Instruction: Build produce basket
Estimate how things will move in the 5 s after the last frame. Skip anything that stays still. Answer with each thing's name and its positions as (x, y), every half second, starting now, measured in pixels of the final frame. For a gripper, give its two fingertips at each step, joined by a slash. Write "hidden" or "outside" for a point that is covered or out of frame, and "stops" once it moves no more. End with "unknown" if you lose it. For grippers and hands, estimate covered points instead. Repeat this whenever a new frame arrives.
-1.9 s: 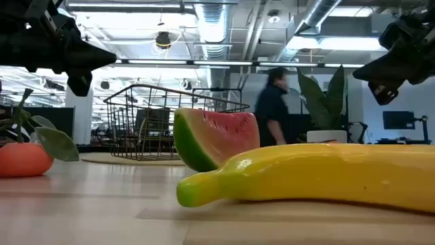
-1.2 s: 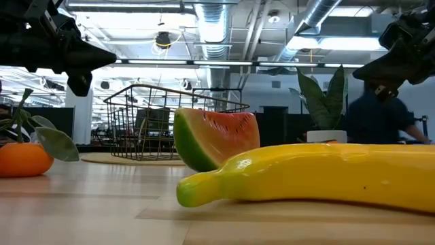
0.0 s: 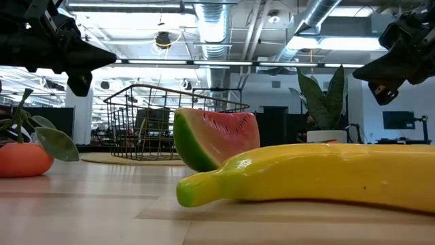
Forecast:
robot's left gripper: (114, 58)/(114, 58) (114, 58)/(114, 58) (114, 58)/(114, 58) (117, 47)/(116, 45) outside stops
robot's right gripper: (355, 76)/(354, 78) (355, 74)/(353, 77) (346, 36)/(345, 39) (346, 19)/(344, 23) outside (306, 18)/(311, 29) (290, 107)/(297, 108) (302, 145)/(308, 142) (287, 125)/(296, 122) (304, 137)/(313, 132) (304, 152)/(314, 147)

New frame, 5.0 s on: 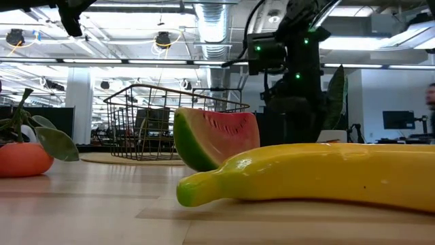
pair of oranges with leafy stem: (321, 152) (326, 152) (314, 123) (225, 19) (214, 75) (207, 109) hidden hidden hidden hidden hidden
robot's left gripper: outside outside outside outside outside outside outside outside (109, 8)/outside outside (89, 51)/(87, 44)
robot's right gripper: (304, 152)/(314, 147) (318, 154)/(321, 153) (282, 112)/(282, 112) (206, 10)/(206, 10) (193, 80)/(193, 80) (194, 126)/(194, 126) (198, 130)/(201, 130) (197, 115)/(202, 116) (227, 71)/(236, 78) outside/(262, 12) outside

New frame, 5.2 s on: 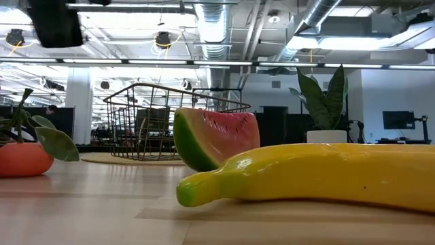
pair of oranges with leafy stem: (22, 146) (22, 146) (26, 147) (30, 148) (33, 148) (33, 148) (33, 145) (50, 108) (124, 21) (170, 69) (178, 103)
robot's left gripper: (54, 46)/(50, 37) outside (31, 106)/(29, 104) (34, 113)/(34, 108) (56, 116)/(62, 112) (56, 128)/(60, 124) (60, 128)/(62, 126) (96, 66)/(96, 66) outside (183, 65)/(183, 65) (197, 97)/(197, 97)

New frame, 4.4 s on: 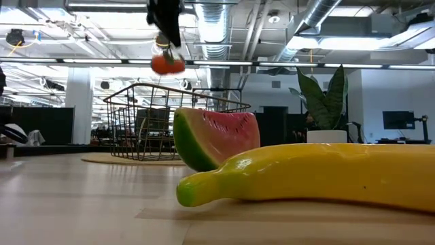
pair of oranges with leafy stem: (168, 63) (176, 97) (185, 131) (187, 140) (186, 144) stops
robot's left gripper: (178, 54)/(178, 54) (194, 92)/(194, 92) (198, 120)/(198, 120) (198, 122)/(198, 122) (201, 120)/(201, 120) (197, 81)/(199, 77) (160, 13)/(161, 7) (148, 14)/(149, 9) stops
robot's right gripper: outside outside outside outside outside outside outside (424, 62)/outside (414, 127)/(432, 125) (419, 164)/(433, 162) (430, 176)/outside

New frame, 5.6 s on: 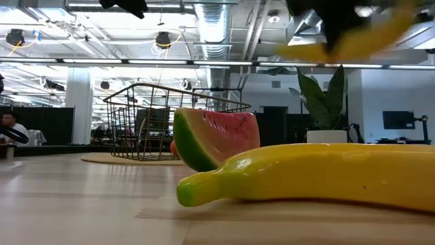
yellow banana: (352, 42) (246, 10) (187, 54) (170, 73) (166, 81) (166, 78) (177, 97) (182, 99) (187, 101) (190, 110) (192, 119)
robot's right gripper: (310, 41)/(314, 48) (232, 25)/(237, 31) (178, 59)/(183, 64) (167, 90)/(172, 93) (162, 85)/(167, 89) (163, 83)/(169, 86) (176, 104)/(181, 105) (182, 107)/(187, 109) (185, 110)/(191, 111) (190, 112)/(195, 113) (194, 116)/(200, 117)

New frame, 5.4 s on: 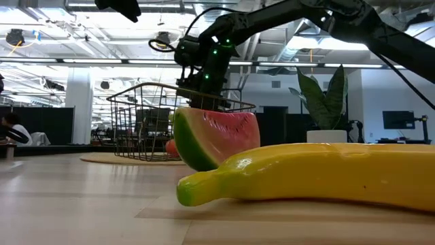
robot's left gripper: (137, 22)/(139, 16) (137, 22)/(139, 16) (136, 21)/(139, 16) (131, 11)/(134, 4) (64, 32)/(70, 22) outside outside outside outside outside outside
robot's right gripper: (194, 133)/(199, 133) (193, 131)/(203, 133) (214, 66)/(227, 72) outside outside outside stops

